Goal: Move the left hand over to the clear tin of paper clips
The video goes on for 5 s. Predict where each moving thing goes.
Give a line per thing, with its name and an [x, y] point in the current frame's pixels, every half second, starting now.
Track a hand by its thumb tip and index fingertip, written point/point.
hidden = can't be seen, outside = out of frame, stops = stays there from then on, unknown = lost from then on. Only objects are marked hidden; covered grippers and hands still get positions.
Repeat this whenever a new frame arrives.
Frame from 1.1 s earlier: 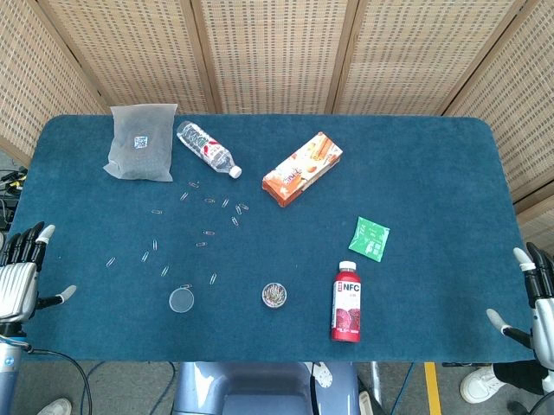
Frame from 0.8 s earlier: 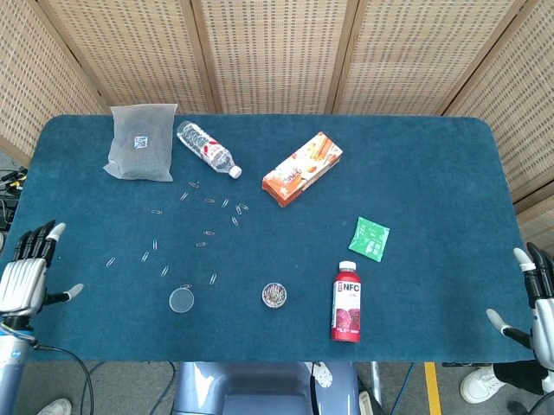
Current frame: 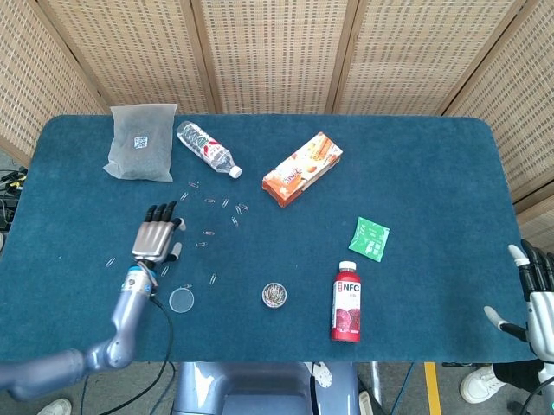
small metal paper clip: [201, 245] [201, 245] [201, 245] [201, 245] [201, 245] [203, 248] [202, 250] [207, 248] [236, 264] [267, 291] [274, 297]
left robot hand: [178, 245]/[183, 228] [196, 246]/[199, 238] [197, 248]/[201, 240] [198, 248]/[201, 242] [198, 248]/[201, 242] [200, 251]/[202, 246] [201, 251]/[202, 247] [206, 248]/[207, 245] [234, 265]/[236, 262] [265, 292]/[268, 288] [270, 300]/[274, 292]

